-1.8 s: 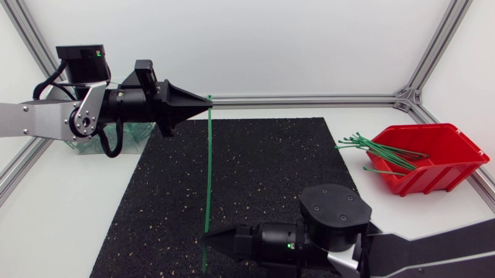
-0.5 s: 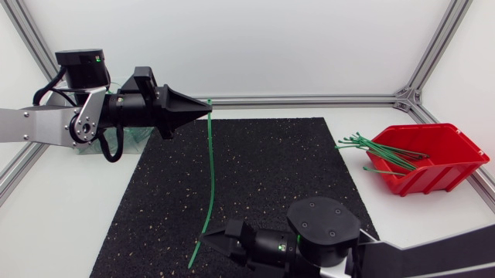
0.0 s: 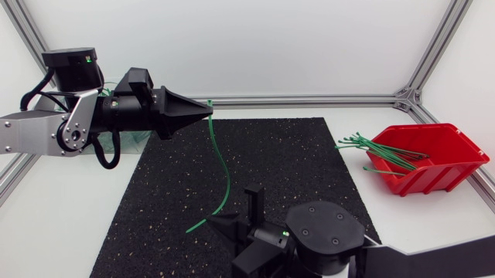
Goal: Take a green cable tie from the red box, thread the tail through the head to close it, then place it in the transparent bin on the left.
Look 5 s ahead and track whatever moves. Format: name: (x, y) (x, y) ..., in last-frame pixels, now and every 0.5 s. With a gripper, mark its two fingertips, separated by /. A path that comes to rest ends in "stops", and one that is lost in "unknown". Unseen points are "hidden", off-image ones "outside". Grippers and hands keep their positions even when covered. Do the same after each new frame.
green cable tie: (219, 171) (220, 175) (221, 175) (220, 178) (220, 181) (220, 186) (218, 191) (211, 213) (212, 223) (218, 219) (218, 212)
robot's left gripper: (214, 113)/(214, 113) (216, 117)/(216, 117) (213, 121)/(213, 121) (214, 124)/(214, 124) (213, 124)/(213, 124) (214, 129)/(214, 129) (215, 135)/(215, 135) (210, 145)/(210, 145) (198, 163)/(198, 163) (210, 164)/(210, 164) (210, 160)/(210, 160)
robot's right gripper: (206, 219)/(206, 219) (212, 227)/(212, 227) (215, 223)/(215, 223) (214, 230)/(214, 230) (219, 234)/(219, 234) (210, 249)/(210, 249) (211, 243)/(211, 243) (204, 250)/(204, 250) (194, 221)/(194, 221) (197, 191)/(197, 191) (200, 186)/(200, 186)

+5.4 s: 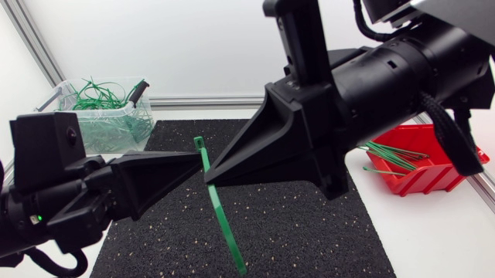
green cable tie: (217, 209) (219, 211) (218, 213) (220, 215) (222, 217) (219, 219) (204, 226) (208, 228) (216, 228) (225, 228) (222, 220)
robot's left gripper: (209, 159)/(209, 159) (211, 162)/(211, 162) (212, 164)/(212, 164) (210, 164)/(210, 164) (217, 176)/(217, 176) (216, 183)/(216, 183) (202, 193)/(202, 193) (209, 196)/(209, 196) (211, 195)/(211, 195) (218, 201)/(218, 201) (222, 207)/(222, 207)
robot's right gripper: (200, 183)/(200, 183) (200, 181)/(200, 181) (196, 177)/(196, 177) (193, 174)/(193, 174) (199, 165)/(199, 165) (196, 165)/(199, 169) (206, 126)/(220, 150) (187, 162)/(202, 183) (193, 167)/(197, 172) (195, 170)/(196, 170) (196, 171)/(196, 171)

